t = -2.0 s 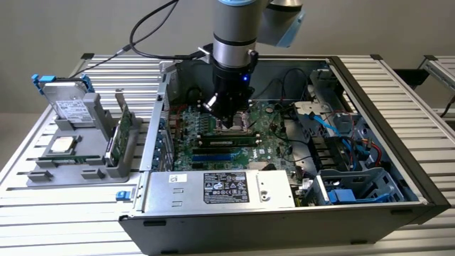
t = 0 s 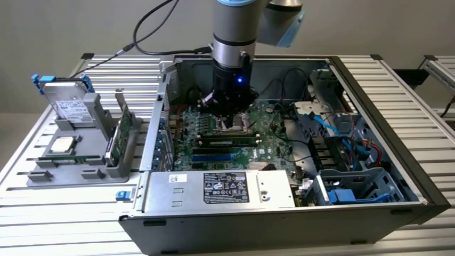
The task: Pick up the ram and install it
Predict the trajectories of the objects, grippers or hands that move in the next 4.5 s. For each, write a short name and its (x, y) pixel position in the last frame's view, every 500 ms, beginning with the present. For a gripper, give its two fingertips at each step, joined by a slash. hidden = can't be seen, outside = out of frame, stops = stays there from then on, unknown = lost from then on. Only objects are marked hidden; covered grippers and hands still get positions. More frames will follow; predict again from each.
gripper: (227, 124)/(227, 124) (228, 124)/(228, 124) (228, 124)/(228, 124) (228, 124)/(228, 124) (228, 124)/(228, 124) (228, 125)/(228, 125) (229, 127)/(229, 127) (229, 129)/(229, 129) (230, 131)/(229, 131) (230, 134)/(230, 134)

